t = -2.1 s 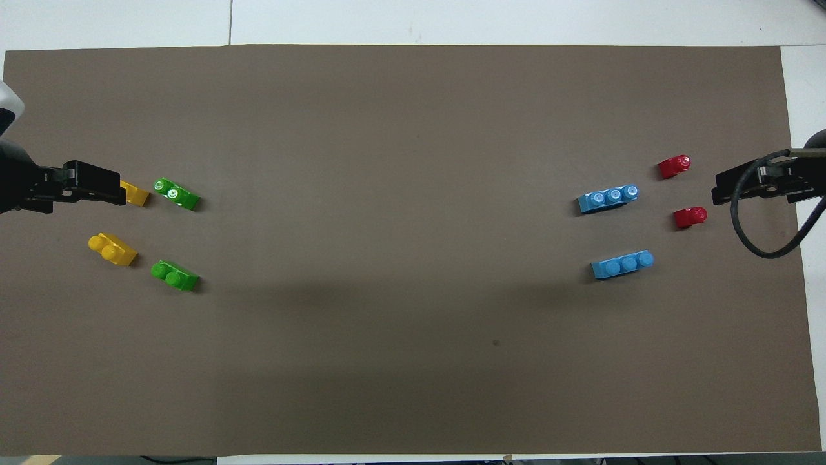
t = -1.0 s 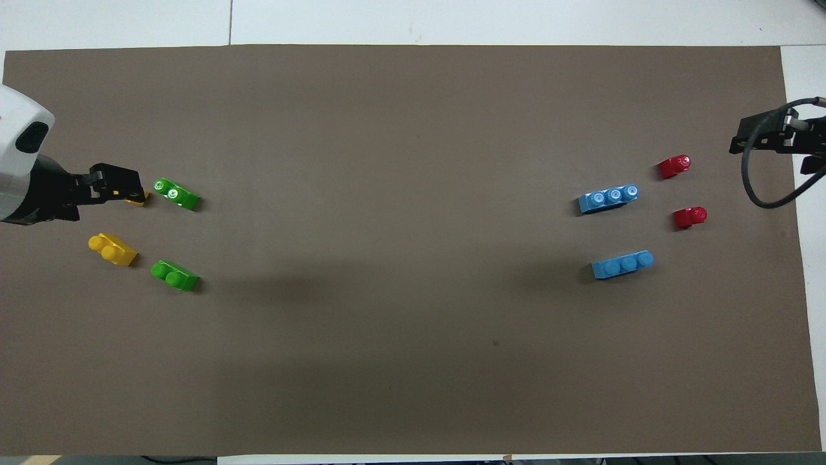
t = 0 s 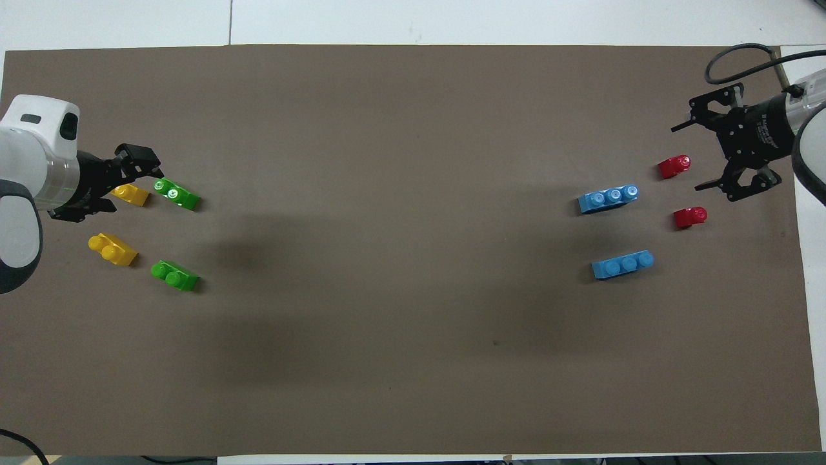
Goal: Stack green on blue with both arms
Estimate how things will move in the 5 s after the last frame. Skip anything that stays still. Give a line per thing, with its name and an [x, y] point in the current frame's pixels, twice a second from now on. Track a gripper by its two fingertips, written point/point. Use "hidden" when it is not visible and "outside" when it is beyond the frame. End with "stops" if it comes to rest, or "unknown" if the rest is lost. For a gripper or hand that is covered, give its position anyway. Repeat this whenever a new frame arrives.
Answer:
green brick: [177, 195] [177, 195] [177, 195] [177, 195] [177, 195] [177, 195] [177, 196] [175, 191] [178, 173] [224, 159] [300, 171]
long blue brick: [608, 199] [608, 199] [608, 199] [608, 199] [608, 199] [608, 198] [605, 195] [579, 182] [507, 166] [432, 173] [409, 190]
robot's left gripper: [152, 170]/[114, 207] [159, 166]/[134, 209] [172, 170]/[151, 211] [178, 175]/[157, 215] [170, 174]/[150, 214] [173, 173]/[153, 213] [175, 173]/[158, 211] [174, 184]/[168, 198] [163, 159]/[156, 175] [219, 145]/[215, 165] [294, 161]/[292, 181]
robot's right gripper: [682, 182]/[665, 131] [651, 189]/[637, 142] [641, 198]/[628, 153] [637, 207]/[624, 163] [631, 211]/[619, 169] [624, 207]/[615, 174] [616, 198]/[611, 181] [602, 188]/[599, 172] [512, 173]/[510, 155] [439, 181]/[440, 163] [420, 202]/[420, 185]

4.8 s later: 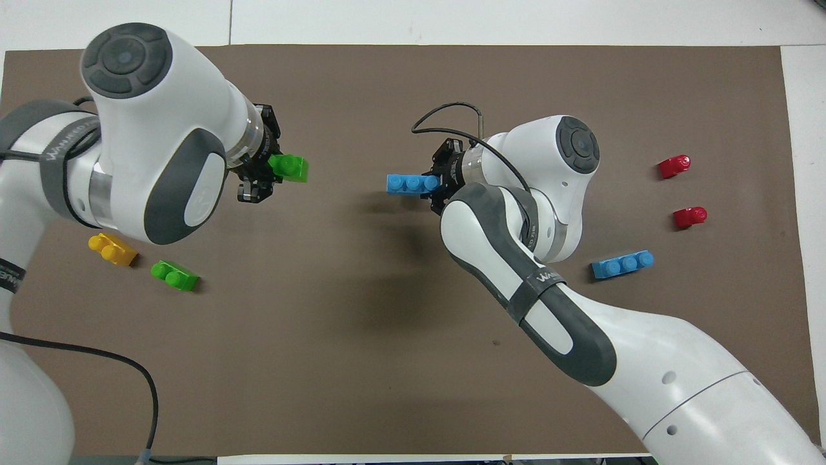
green brick: [288, 167] [327, 182] [353, 196] [367, 205] [376, 205] [382, 207] [387, 207] stops
long blue brick: [413, 185] [400, 203] stops
robot's left gripper: [279, 158]/[277, 177] [320, 171]/[319, 190] [345, 186]/[344, 205] [357, 194]/[357, 212] [368, 195]/[368, 212] [373, 195]/[373, 213] [377, 198]/[376, 215] [377, 197]/[377, 214] [353, 169]/[352, 216] [305, 157]/[297, 208] [238, 150]/[207, 193]
robot's right gripper: [425, 195]/[426, 178] [412, 211]/[411, 194] [410, 215]/[410, 199] [409, 216]/[408, 199] [409, 216]/[408, 199] [409, 216]/[408, 199] [409, 216]/[408, 199] [409, 215]/[408, 199] [409, 215]/[408, 199] [413, 214]/[413, 195] [475, 197]/[472, 152]

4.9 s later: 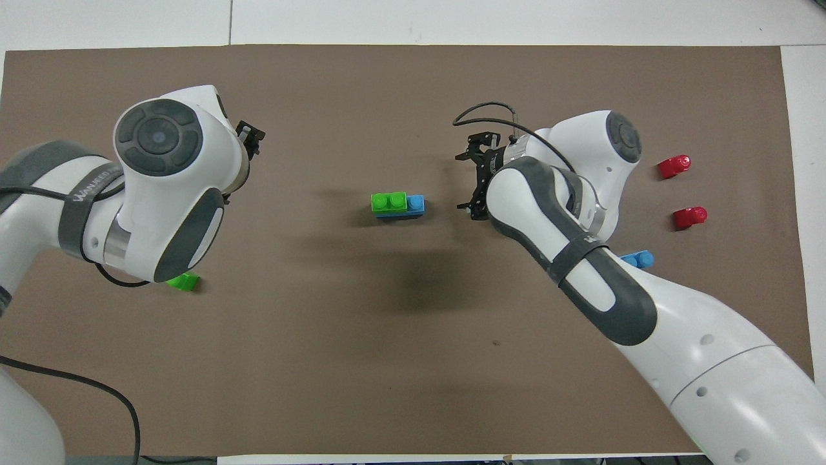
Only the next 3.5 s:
robot's left gripper: [251, 150]/[225, 196] [182, 158]/[132, 183] [143, 167]/[82, 179] [114, 181]/[43, 189] [108, 200]/[35, 207] [103, 209]/[30, 212] [120, 207]/[51, 213] [119, 207]/[50, 213]
robot's right gripper: [461, 204]/[459, 160] [579, 180]/[560, 134] [704, 173]/[654, 147] [775, 190]/[708, 188] [789, 189]/[721, 192] [797, 188]/[727, 192] stops

